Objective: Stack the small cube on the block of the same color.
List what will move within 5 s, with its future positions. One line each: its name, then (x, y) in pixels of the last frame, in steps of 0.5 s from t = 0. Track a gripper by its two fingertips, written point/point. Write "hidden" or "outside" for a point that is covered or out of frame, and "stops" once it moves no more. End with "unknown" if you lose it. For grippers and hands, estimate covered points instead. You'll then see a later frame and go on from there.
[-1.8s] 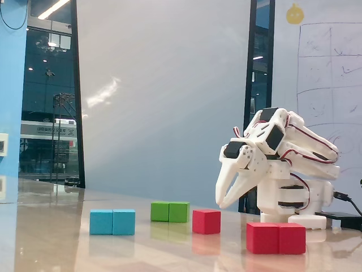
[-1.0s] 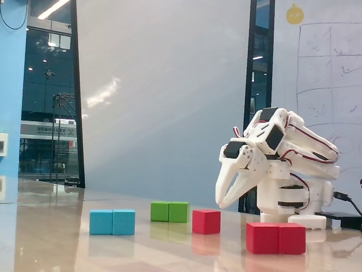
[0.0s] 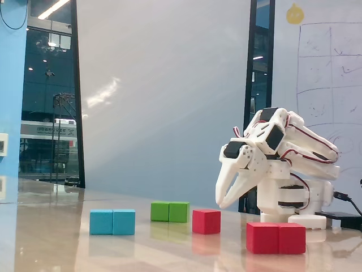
gripper: (221, 206)/(221, 206) (221, 206)/(221, 206) (221, 206)/(221, 206) (221, 206)/(221, 206) (218, 184)/(218, 184) (200, 161)/(200, 161) (217, 179)/(217, 179) (223, 182)/(223, 182) (227, 194)/(210, 198) (224, 198)/(203, 204) (223, 198)/(203, 204)

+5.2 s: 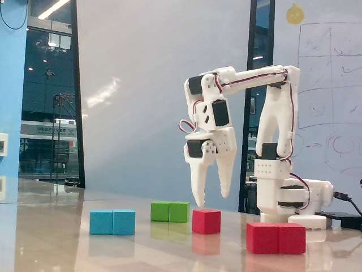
small red cube: (206, 222) (206, 222) (206, 222) (206, 222) (206, 222) (210, 218) (206, 214) (201, 196) (224, 178) (246, 161) (272, 166)
gripper: (224, 199)/(203, 206) (222, 204)/(202, 211) (224, 208)/(204, 217) (224, 217)/(204, 227) (224, 220)/(205, 230) (224, 220)/(211, 227) (220, 218)/(206, 224) (207, 196)/(192, 199) (198, 164)/(184, 162) (254, 166)/(248, 163) (290, 174)/(291, 172)

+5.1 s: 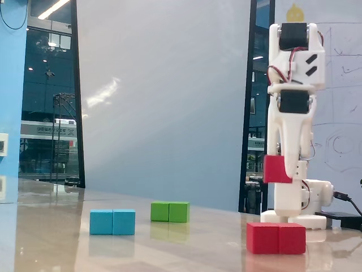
small red cube: (278, 169) (277, 196) (268, 205) (267, 210) stops
gripper: (290, 179)/(291, 178) (289, 201)/(290, 204) (281, 211)/(280, 217) (281, 213)/(280, 219) (281, 212)/(279, 224) (233, 208)/(218, 219) (167, 182)/(135, 177) (181, 178)/(173, 175) (211, 198)/(211, 198) (222, 212)/(222, 212) (223, 207)/(223, 207)

